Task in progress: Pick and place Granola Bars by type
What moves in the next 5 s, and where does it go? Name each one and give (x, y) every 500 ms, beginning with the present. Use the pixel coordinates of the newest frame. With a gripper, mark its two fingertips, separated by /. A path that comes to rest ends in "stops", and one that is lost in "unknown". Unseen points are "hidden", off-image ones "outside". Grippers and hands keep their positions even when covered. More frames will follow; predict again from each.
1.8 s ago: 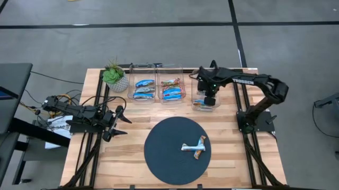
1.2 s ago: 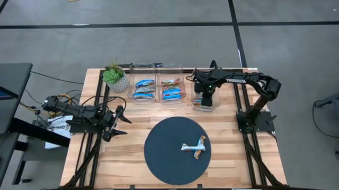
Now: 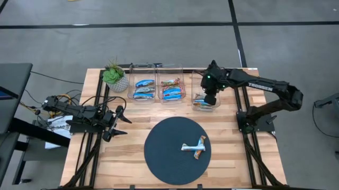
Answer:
robot's right gripper: (204, 93)/(205, 91) (200, 92)/(201, 90) (194, 111)/(194, 108) (196, 138)/(194, 132) (197, 148)/(195, 138) (196, 154)/(193, 145) (193, 151)/(191, 143) (193, 151)/(192, 147) (193, 150)/(192, 147) (192, 145)/(192, 143) (194, 145)/(193, 143)

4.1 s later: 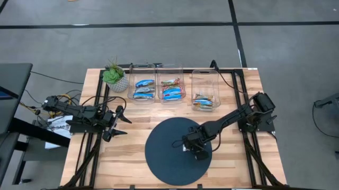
light blue granola bar: (194, 147) (194, 146) (194, 145) (194, 144) (193, 142) (187, 135) (179, 108) (182, 82) (196, 74) (205, 78) (206, 83)
robot's right gripper: (193, 148)/(192, 146) (193, 145)/(192, 143) (194, 145)/(193, 144) (194, 144)/(194, 144) (194, 144)/(194, 144) (187, 140)/(187, 140) (176, 111)/(176, 111) (180, 81)/(180, 81) (195, 75)/(195, 75) (205, 80)/(205, 80) (206, 84)/(206, 84)

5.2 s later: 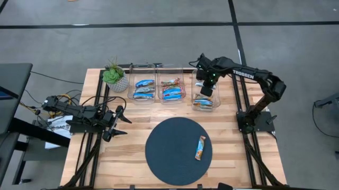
light blue granola bar: (206, 85) (205, 88) (205, 90) stops
robot's right gripper: (205, 86)/(205, 86) (205, 92)/(205, 92) (204, 93)/(205, 92) (202, 91)/(203, 89) (198, 93)/(198, 91) (199, 118)/(197, 115) (205, 140)/(198, 134) (206, 146)/(198, 141) (205, 151)/(197, 147) (205, 151)/(198, 147) (201, 149)/(199, 148)

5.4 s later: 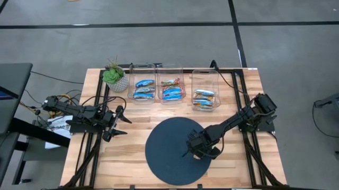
orange and blue granola bar: (200, 147) (191, 142) (180, 130) (172, 113) (173, 99) (174, 85) (192, 75) (203, 74) (206, 77) (206, 82) (206, 86)
robot's right gripper: (200, 148)/(199, 147) (190, 144)/(190, 143) (177, 133)/(177, 132) (168, 117)/(168, 117) (167, 110)/(167, 109) (172, 91)/(172, 90) (190, 76)/(190, 76) (204, 76)/(204, 75) (207, 78)/(207, 77) (205, 83)/(205, 82) (205, 86)/(205, 86)

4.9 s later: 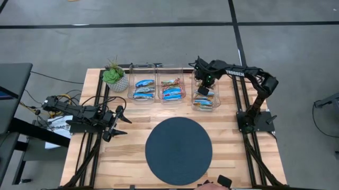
robot's right gripper: (205, 85)/(205, 85) (206, 88)/(206, 88) (205, 89)/(206, 87) (203, 85)/(204, 83) (198, 86)/(199, 84) (199, 111)/(199, 109) (207, 128)/(206, 125) (213, 126)/(212, 124) (214, 124)/(213, 122) (214, 119)/(213, 116) (213, 114)/(213, 112)

